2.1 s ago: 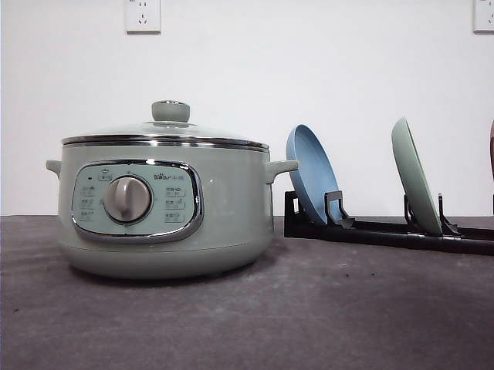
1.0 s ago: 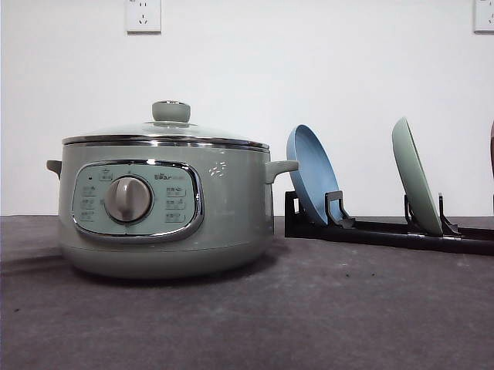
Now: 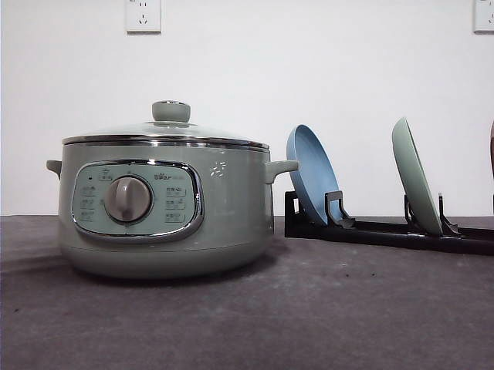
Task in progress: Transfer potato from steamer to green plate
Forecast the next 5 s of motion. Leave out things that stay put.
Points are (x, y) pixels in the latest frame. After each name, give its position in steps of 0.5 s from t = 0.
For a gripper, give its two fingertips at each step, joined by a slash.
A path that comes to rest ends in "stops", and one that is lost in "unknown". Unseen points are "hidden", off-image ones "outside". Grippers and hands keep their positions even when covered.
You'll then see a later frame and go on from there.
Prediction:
green plate: (417, 177) (417, 177) (417, 177) (417, 177) (417, 177) (417, 177) (414, 157) (423, 99) (443, 23) (464, 18) (457, 155)
right gripper: outside outside outside (374, 35)/(428, 67) (378, 90)/(420, 112) (386, 120)/(410, 129) (390, 109)/(404, 107) outside outside outside (443, 148)/(463, 137)

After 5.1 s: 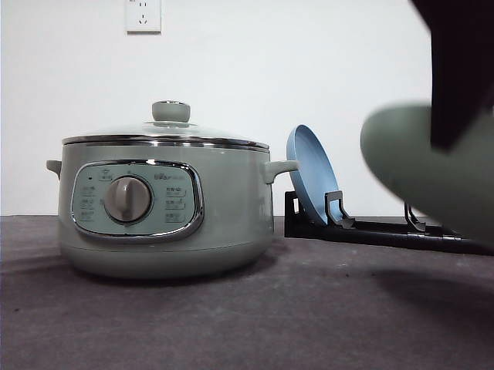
green plate: (455, 176) (428, 277) (428, 310) stops
left gripper: outside outside outside outside outside (47, 5)/(104, 0) (76, 28)/(134, 1) (120, 77)/(176, 53) (152, 115)/(202, 103) (156, 115)/(191, 113) (157, 110)/(189, 109)
right gripper: (443, 148)/(463, 137) (396, 295)/(413, 279) (388, 365)/(405, 343) (363, 202)/(426, 171) (428, 0)/(480, 8) outside outside outside outside outside outside

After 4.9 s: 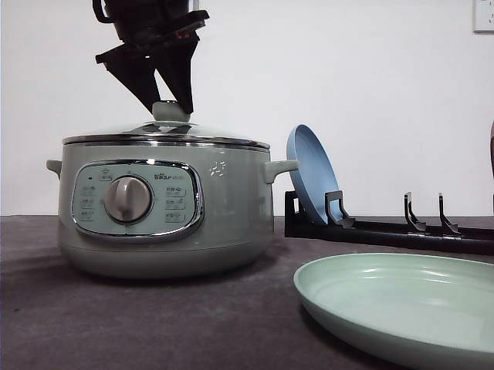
glass steamer lid: (166, 131) (163, 106) (161, 53) (130, 28) (61, 39) (9, 45) (2, 46) stops
left gripper: (157, 115)/(190, 113) (152, 82)/(185, 80) (148, 28)/(183, 23) (120, 2)/(153, 0) (51, 13)/(84, 10) (1, 19)/(27, 18) (0, 20)/(15, 18) stops
right gripper: outside outside outside outside outside outside (324, 7)/(371, 30) (189, 26)/(235, 68) (150, 124)/(198, 143) (144, 175)/(189, 188) (147, 192)/(181, 200)

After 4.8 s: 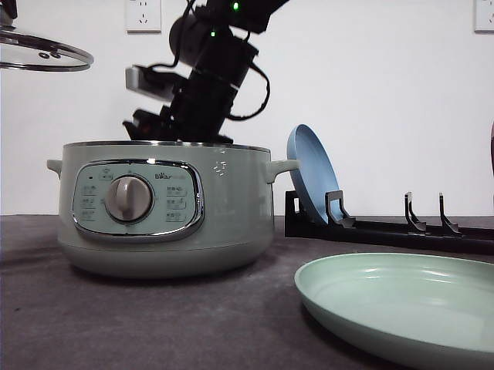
glass steamer lid: (2, 46) (2, 46) (2, 46) (2, 46) (2, 46) (2, 46) (2, 46) (5, 45) (10, 44) (15, 43) (17, 48)
orange-brown potato: hidden hidden hidden (233, 49) (340, 12) (431, 53) (434, 213) (456, 264) (453, 272) (450, 279) (449, 286)
left gripper: (0, 20)/(15, 18) (0, 20)/(15, 18) (0, 20)/(14, 18) (0, 20)/(15, 18) (0, 20)/(15, 18) (0, 20)/(15, 18) (0, 19)/(16, 18) (0, 18)/(20, 17) (2, 18)/(28, 17) (4, 17)/(37, 16) (5, 23)/(39, 22)
right gripper: (144, 190)/(184, 200) (154, 196)/(176, 200) (165, 180)/(190, 183) (211, 49)/(245, 49) (316, 6)/(353, 6) (401, 49)/(444, 49) (394, 212)/(444, 210) (421, 265)/(463, 260) (417, 271)/(460, 266) (413, 277)/(458, 272) (396, 230)/(465, 247)

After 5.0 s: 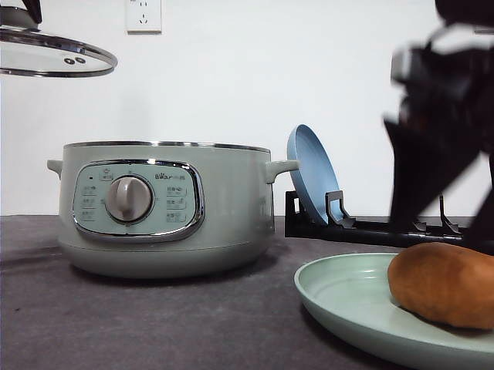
glass steamer lid: (17, 48) (19, 50) (46, 49) (107, 42) (140, 37) (146, 79) (156, 109) (166, 122) (168, 129) stops
left gripper: (5, 23)/(39, 22) (6, 26)/(41, 25) (33, 23)/(71, 22) (93, 15)/(130, 13) (126, 11)/(164, 9) (134, 50)/(173, 51) (145, 84)/(183, 83) (156, 98)/(191, 96) (157, 112)/(192, 110) (157, 115)/(192, 113) (159, 84)/(207, 72)

